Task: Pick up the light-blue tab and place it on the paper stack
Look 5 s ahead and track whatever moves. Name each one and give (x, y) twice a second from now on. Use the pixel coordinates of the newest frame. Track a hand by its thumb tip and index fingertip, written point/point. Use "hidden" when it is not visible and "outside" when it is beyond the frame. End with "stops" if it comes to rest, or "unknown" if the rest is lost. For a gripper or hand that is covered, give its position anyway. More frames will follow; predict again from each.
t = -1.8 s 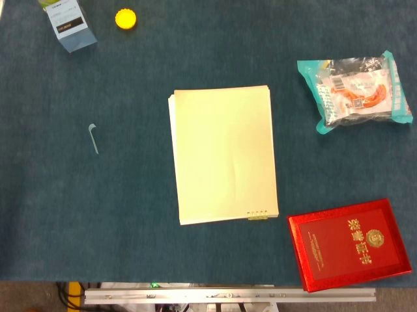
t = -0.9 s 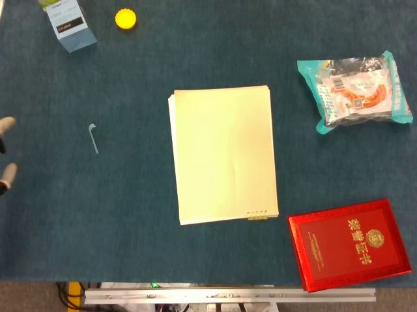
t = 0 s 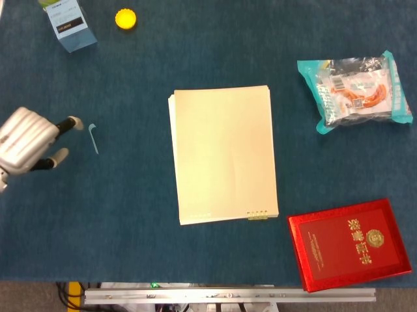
light-blue paper tab: (93, 138) (93, 138) (93, 138) (93, 138) (93, 138) (93, 138) (93, 138) (92, 140) (93, 143) (101, 147) (129, 156)
silver five-fingered robot hand: (66, 150)/(81, 127) (78, 146)/(88, 134) (83, 147)/(90, 137) (90, 151)/(96, 142) (95, 149)/(102, 140) (93, 150)/(99, 142) (92, 151)/(96, 144) (94, 151)/(95, 146) (99, 151)/(99, 146) (109, 152)/(108, 148) (136, 162)/(135, 158)

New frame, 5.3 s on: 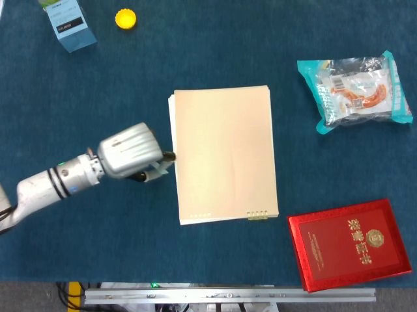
light-blue paper tab: (154, 165) (184, 170) (199, 173) (202, 169) (201, 163) (200, 161) stops
silver five-fingered robot hand: (161, 171)/(160, 167) (189, 176)/(192, 172) (204, 179)/(208, 176) (206, 177)/(211, 173) (200, 171)/(207, 166) (193, 165)/(205, 155) (189, 159)/(201, 147) (188, 155)/(194, 146) (187, 158)/(192, 150) stops

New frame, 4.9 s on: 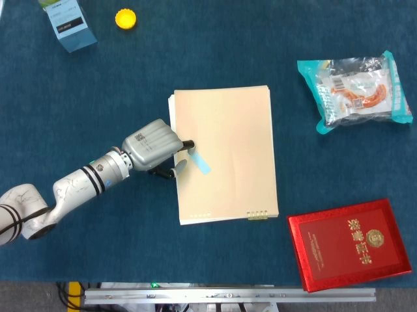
light-blue paper tab: (199, 161) (194, 155) (192, 153) (192, 151) (191, 151) (191, 152) (194, 159) stops
silver five-fingered robot hand: (186, 161)/(191, 153) (184, 155)/(189, 146) (184, 153)/(188, 145) (183, 150)/(189, 143) (181, 149)/(186, 143) (179, 152)/(185, 145) (184, 158)/(190, 151) (187, 159)/(192, 153) (188, 157)/(193, 151) (184, 153)/(190, 147) (180, 153)/(186, 146)

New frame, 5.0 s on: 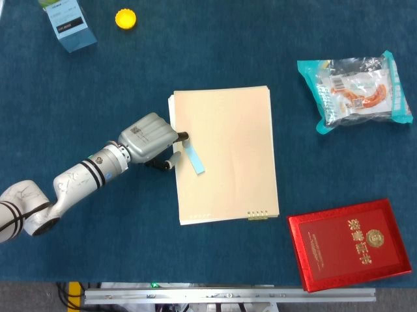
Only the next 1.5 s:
silver five-fingered robot hand: (180, 153)/(186, 146) (177, 146)/(187, 135) (102, 103)/(106, 77) outside

